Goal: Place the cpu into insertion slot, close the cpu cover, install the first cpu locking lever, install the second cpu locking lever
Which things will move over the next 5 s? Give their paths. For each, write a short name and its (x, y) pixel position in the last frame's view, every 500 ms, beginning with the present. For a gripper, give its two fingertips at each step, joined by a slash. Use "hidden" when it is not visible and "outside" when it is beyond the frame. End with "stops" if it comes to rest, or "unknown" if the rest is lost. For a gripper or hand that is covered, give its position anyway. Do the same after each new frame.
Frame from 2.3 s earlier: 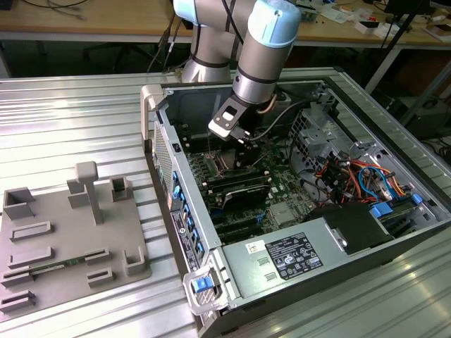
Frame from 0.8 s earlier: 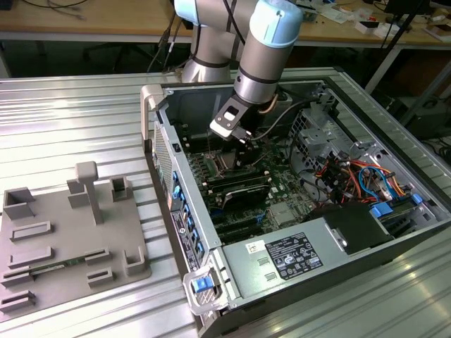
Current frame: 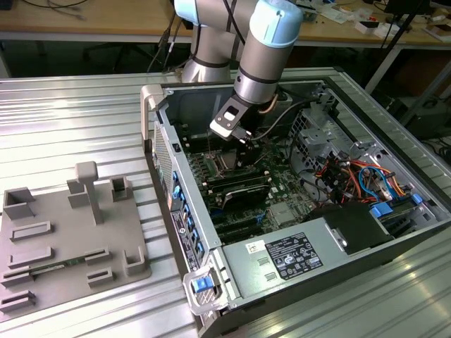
gripper: (240, 165)/(229, 146) (241, 163)/(229, 144) (241, 162)/(230, 142) (241, 161)/(230, 142) (240, 161)/(230, 143) (237, 158)/(231, 148) (233, 157)/(228, 149) (231, 157)/(226, 150) (226, 155)/(225, 154) (220, 156)/(220, 156) (220, 156)/(220, 156)

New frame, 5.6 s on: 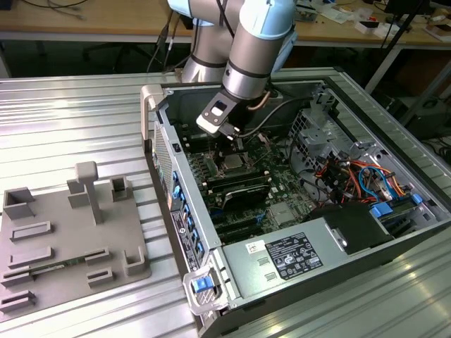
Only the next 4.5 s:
gripper: (221, 157)/(221, 157) (223, 157)/(223, 156) (224, 157)/(224, 157) (224, 156)/(224, 155) (228, 155)/(228, 155) (228, 156)/(228, 156) (229, 155)/(229, 155) (229, 153)/(229, 153) (233, 152)/(233, 152) (236, 151)/(235, 151)

